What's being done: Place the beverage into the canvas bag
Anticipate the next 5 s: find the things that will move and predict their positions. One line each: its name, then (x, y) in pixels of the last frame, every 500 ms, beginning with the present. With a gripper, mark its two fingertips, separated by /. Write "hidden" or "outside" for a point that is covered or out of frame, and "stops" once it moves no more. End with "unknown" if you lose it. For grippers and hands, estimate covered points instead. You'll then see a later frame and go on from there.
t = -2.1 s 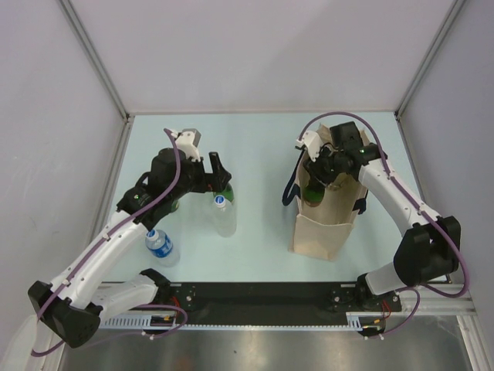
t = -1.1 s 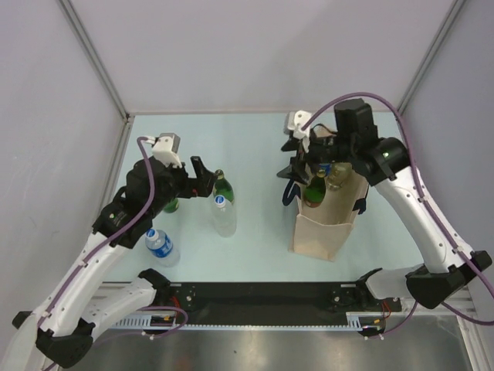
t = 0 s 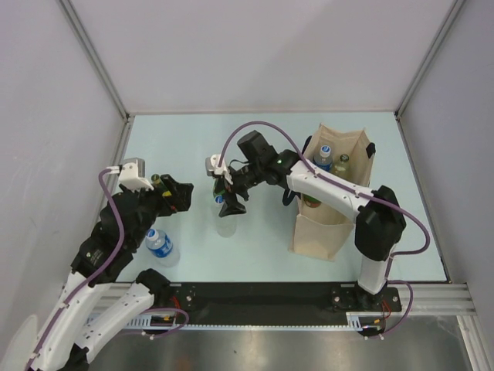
clear plastic bottle: (224, 216) (224, 216) (236, 185) (307, 134) (334, 156) (340, 180) (336, 190) stops
robot's left gripper: (164, 188)/(191, 184) (166, 189)/(193, 184) (177, 184)/(204, 181) (194, 181)/(220, 180) (202, 179)/(227, 179) (202, 180)/(227, 180) (202, 180)/(227, 180) (206, 180)/(231, 179) (207, 174)/(232, 173) (209, 173)/(231, 173) (212, 172)/(227, 173)
robot's right gripper: (220, 215)/(215, 193) (217, 207)/(215, 200) (229, 179)/(229, 170) (302, 108)/(308, 97) (342, 136)/(349, 130) (341, 158)/(348, 152) (336, 173)/(342, 168) (336, 175)/(342, 170) (335, 180)/(342, 171) (336, 179)/(350, 164) (336, 170)/(351, 155)

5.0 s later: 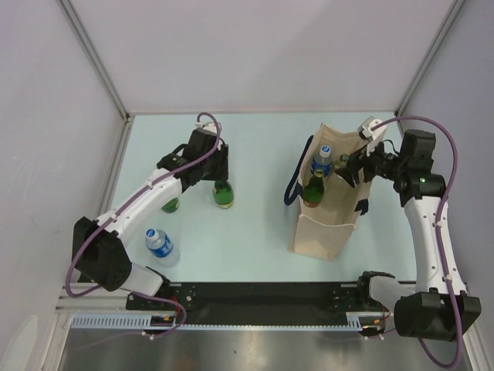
green glass bottle: (223, 192) (223, 192) (227, 189) (236, 188) (240, 191) (244, 192) (245, 192) (245, 192) (248, 193) (250, 195) (265, 185)
robot's left gripper: (212, 172)/(227, 173) (217, 174)/(225, 176) (223, 172)/(230, 175) (227, 166)/(234, 167) (227, 169)/(234, 168) (228, 169)/(236, 168) (225, 167)/(233, 166) (224, 169)/(232, 166) (218, 159)/(232, 153) (205, 152)/(220, 144) (206, 173)/(227, 167)
robot's right gripper: (336, 170)/(351, 155) (336, 166)/(351, 152) (322, 172)/(336, 152) (270, 182)/(280, 157) (230, 186)/(246, 162) (222, 187)/(239, 164) (220, 183)/(231, 169) (221, 183)/(230, 171) (222, 184)/(229, 173) (241, 183)/(248, 175) (254, 167)/(261, 160)

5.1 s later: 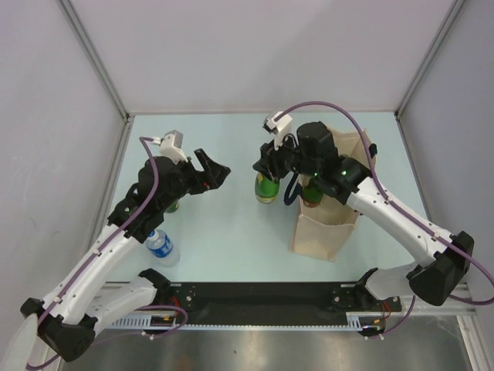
green glass bottle: (267, 184) (291, 153) (330, 153) (325, 181) (316, 194) (312, 202) (313, 207) stops
robot's left gripper: (207, 174)/(228, 169) (216, 171)/(237, 172) (212, 172)/(234, 172) (205, 173)/(228, 172) (199, 177)/(222, 175) (196, 180)/(219, 178) (196, 181)/(219, 179) (194, 178)/(218, 176) (169, 165)/(198, 161) (142, 177)/(169, 164) (147, 186)/(170, 174)
robot's right gripper: (254, 165)/(262, 158) (275, 129)/(284, 122) (319, 122)/(329, 116) (322, 157)/(331, 153) (307, 175)/(315, 170) (298, 188)/(304, 183) (297, 199)/(303, 193) (297, 195)/(312, 179) (307, 180)/(325, 154) (308, 177)/(324, 153) (311, 175)/(327, 153)

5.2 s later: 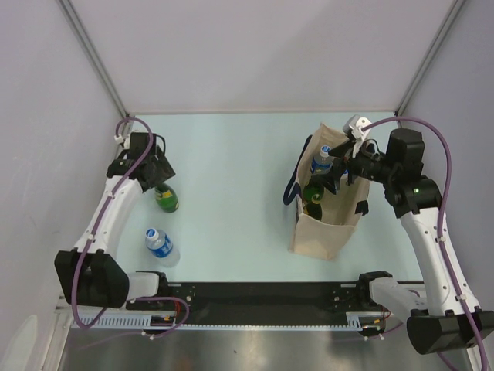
green glass bottle: (166, 196) (166, 196) (166, 196) (166, 196) (174, 194) (197, 187) (235, 178) (256, 176) (264, 177) (264, 182) (264, 183)
robot's left gripper: (148, 186)/(167, 176) (153, 186)/(163, 181) (150, 185)/(163, 179) (149, 183)/(161, 179) (154, 182)/(161, 179) (185, 172)/(193, 172) (229, 152)/(237, 155) (252, 152)/(259, 155) (254, 147)/(261, 149) (253, 148)/(261, 149) (250, 133)/(266, 132)
robot's right gripper: (312, 175)/(328, 153) (314, 173)/(331, 152) (314, 174)/(330, 152) (313, 174)/(329, 153) (313, 175)/(328, 153) (300, 182)/(309, 157) (265, 189)/(274, 165) (249, 174)/(267, 156) (242, 167)/(258, 152) (242, 166)/(252, 156) (246, 170)/(255, 161)

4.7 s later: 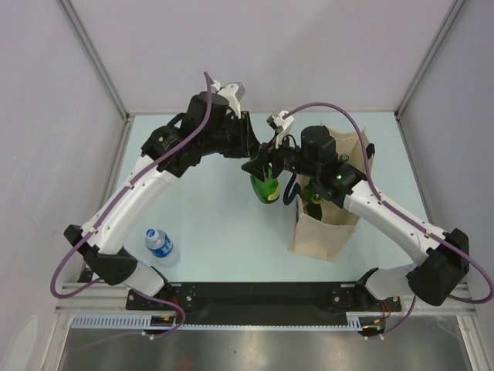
green glass bottle: (265, 182) (264, 183) (274, 177) (307, 163) (335, 164) (343, 181) (342, 198) (338, 207) (334, 214) hidden hidden
robot's left gripper: (253, 147)/(261, 147) (248, 130)/(263, 128) (227, 147)/(248, 146) (222, 156)/(242, 155) (222, 160)/(242, 158) (219, 162)/(239, 161) (217, 162)/(236, 161) (216, 164)/(235, 162) stops
robot's right gripper: (243, 166)/(253, 156) (247, 171)/(256, 163) (261, 159)/(270, 153) (297, 134)/(307, 129) (332, 137)/(343, 134) (337, 160)/(349, 156) (335, 179)/(347, 174) (327, 193)/(338, 186) (321, 206)/(331, 198) (318, 213)/(327, 204) (317, 216)/(327, 204)

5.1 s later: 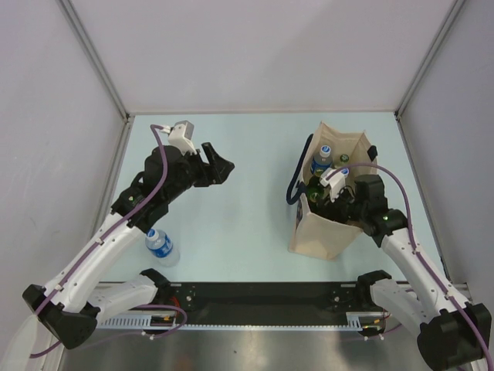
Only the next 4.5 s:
blue-labelled water bottle: (162, 247) (162, 247) (162, 247) (162, 247) (162, 247) (162, 247) (162, 247) (162, 247) (167, 248) (197, 207)
robot's left gripper: (213, 166)/(232, 164) (211, 166)/(230, 164) (201, 173)/(226, 170) (169, 203)/(197, 195) (144, 211)/(172, 199) (132, 199)/(157, 184) (106, 196)/(129, 177) (99, 199)/(122, 178) (97, 201)/(120, 180) (114, 191)/(135, 174)
robot's right gripper: (317, 215)/(328, 204) (322, 205)/(337, 187) (318, 187)/(332, 167) (298, 193)/(304, 169) (267, 212)/(266, 185) (208, 245)/(202, 213) (161, 241)/(162, 213) (149, 244)/(149, 223) (149, 240)/(149, 236) (180, 204)/(180, 196)

